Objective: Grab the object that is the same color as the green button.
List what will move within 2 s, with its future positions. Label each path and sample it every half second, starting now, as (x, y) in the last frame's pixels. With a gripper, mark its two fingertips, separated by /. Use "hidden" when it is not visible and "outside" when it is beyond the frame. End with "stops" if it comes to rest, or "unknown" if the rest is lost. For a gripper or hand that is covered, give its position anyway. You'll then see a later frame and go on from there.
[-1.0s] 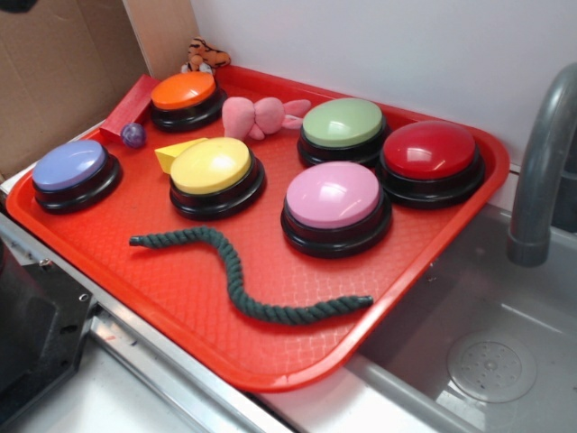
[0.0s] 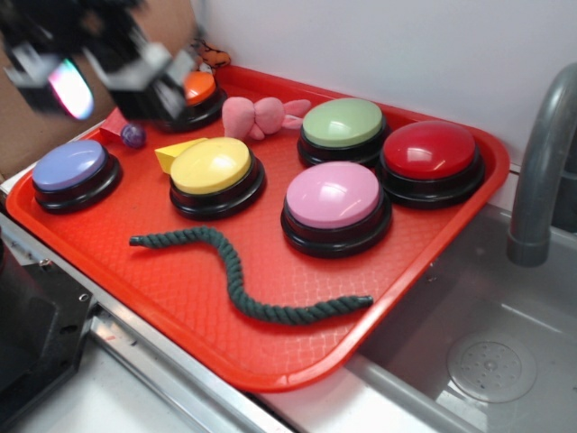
dark green rope: (237, 285) (237, 285) (235, 286) (229, 290) (210, 289)
robot's right gripper: (89, 110)/(162, 113) (167, 227)/(247, 226) (196, 275)/(271, 273) (216, 282)/(262, 281) (218, 282)/(242, 282)

